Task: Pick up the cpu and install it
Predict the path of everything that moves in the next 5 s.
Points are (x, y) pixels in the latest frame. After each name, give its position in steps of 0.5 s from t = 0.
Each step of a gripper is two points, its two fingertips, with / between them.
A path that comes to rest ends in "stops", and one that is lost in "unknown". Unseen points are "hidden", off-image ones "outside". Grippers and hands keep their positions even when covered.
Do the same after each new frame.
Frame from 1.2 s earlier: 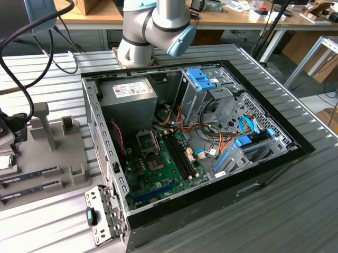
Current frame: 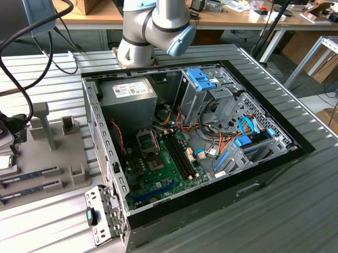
gripper: (15, 152)/outside (15, 153)/outside (15, 154)/outside (16, 154)/outside (16, 155)/outside (18, 157)/outside (18, 158)/outside stops

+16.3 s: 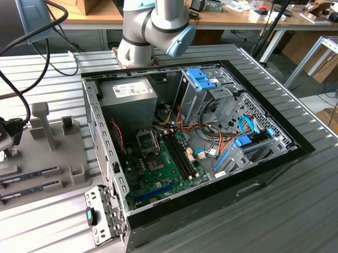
silver square CPU: (0, 157) (0, 156) (0, 155) (0, 154) (0, 153) (0, 153) (0, 152) (0, 151) (0, 150) (0, 150) hidden
gripper: (8, 155)/outside (8, 154)/outside (7, 154)/outside (7, 153)/outside (6, 153)/outside (6, 152)/outside (5, 151)/outside (5, 151)/outside (5, 150)/outside stops

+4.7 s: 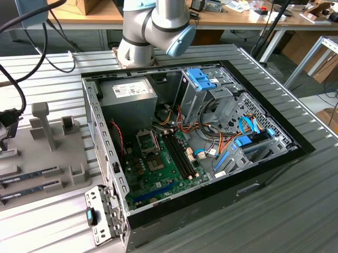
gripper: (4, 149)/outside (3, 148)/outside (2, 147)/outside (2, 146)/outside (1, 145)/outside (1, 144)/outside (0, 143)/outside outside outside outside outside

